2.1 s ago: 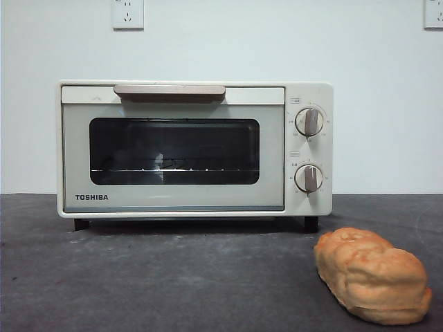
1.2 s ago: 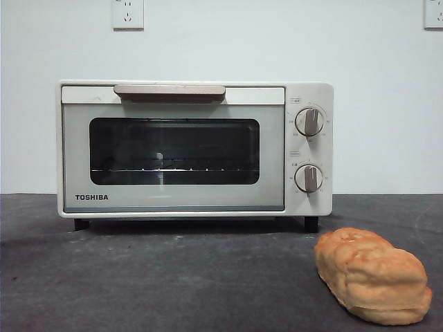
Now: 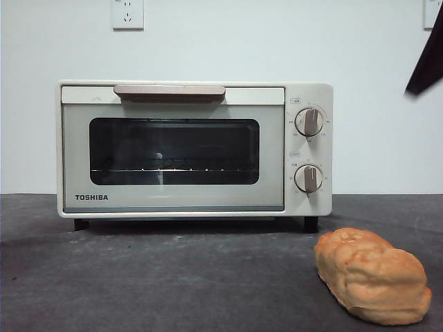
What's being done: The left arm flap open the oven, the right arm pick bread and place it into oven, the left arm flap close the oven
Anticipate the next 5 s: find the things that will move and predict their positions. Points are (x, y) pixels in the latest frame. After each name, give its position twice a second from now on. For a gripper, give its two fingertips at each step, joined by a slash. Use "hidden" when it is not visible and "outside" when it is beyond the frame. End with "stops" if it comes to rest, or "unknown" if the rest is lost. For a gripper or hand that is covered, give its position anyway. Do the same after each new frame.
golden bread loaf: (372, 276) (372, 276) (372, 275) (369, 233) (365, 108) (374, 56) (375, 55) (375, 55) (375, 55) (369, 59) (312, 83)
oven door with glass window: (173, 149) (173, 149) (173, 149) (173, 149) (173, 149) (173, 149) (173, 149) (170, 149) (162, 179) (162, 237) (162, 235)
left gripper: outside outside outside outside (54, 23)/(58, 17) (131, 58)/(135, 54) (152, 87)/(158, 84) (166, 92)/(172, 89) (144, 155)/(151, 150) (127, 136)/(135, 131) (65, 113)/(71, 108)
right gripper: (410, 94)/(442, 114) (335, 225)/(419, 244) (324, 274)/(401, 270) (337, 232)/(388, 223) (333, 107)/(386, 101) (342, 57)/(397, 54) (343, 57)/(398, 53) (343, 57)/(398, 53) (343, 57)/(398, 53) (337, 61)/(392, 58) (284, 83)/(335, 83)

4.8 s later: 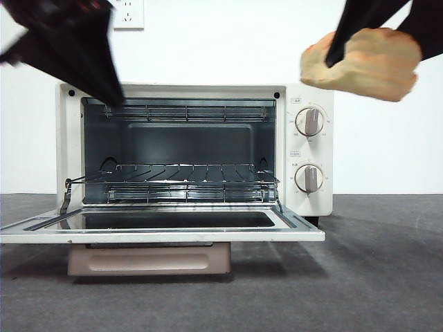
golden bread loaf: (361, 64) (254, 107) (206, 143) (207, 156) (208, 161) (208, 161) (208, 161) (208, 161) (208, 161) (210, 160) hidden
oven door with glass window: (162, 235) (162, 235) (162, 235) (162, 235) (162, 235) (162, 235) (162, 235) (162, 235) (162, 235) (164, 231) (163, 182)
left gripper: (116, 109)/(124, 103) (4, 118)/(10, 113) outside outside outside outside (13, 158)/(19, 151) (8, 192)/(15, 185) (13, 238)/(20, 232) (26, 254)/(33, 246) (45, 214)/(50, 208)
right gripper: (329, 66)/(385, 63) (230, 104)/(276, 106) (190, 134)/(225, 140) (183, 153)/(229, 159) (185, 110)/(240, 121) (233, 38)/(288, 57) (300, 32)/(352, 52) (330, 39)/(379, 60) (331, 35)/(381, 56) stops

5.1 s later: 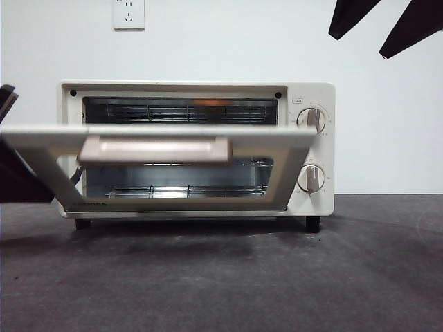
oven door with glass window: (163, 167) (173, 149) stops
left gripper: (51, 201)/(55, 196) (70, 141)/(73, 136) (63, 122)/(66, 116) (37, 47)/(42, 41) (14, 24)/(21, 17) (14, 24)/(21, 17) (13, 24)/(20, 16) (12, 22)/(19, 15) outside outside outside
right gripper: (334, 37)/(383, 56) (333, 37)/(383, 56) (321, 26)/(372, 47) (312, 17)/(365, 41) (315, 18)/(361, 39) (337, 26)/(343, 32) stops

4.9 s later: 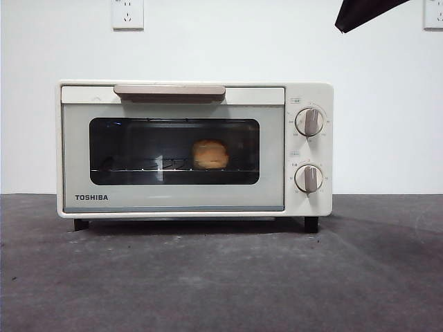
right gripper: (337, 26)/(343, 32) (337, 26)/(343, 32) (338, 25)/(345, 30) (343, 19)/(350, 24) outside outside outside outside outside outside outside

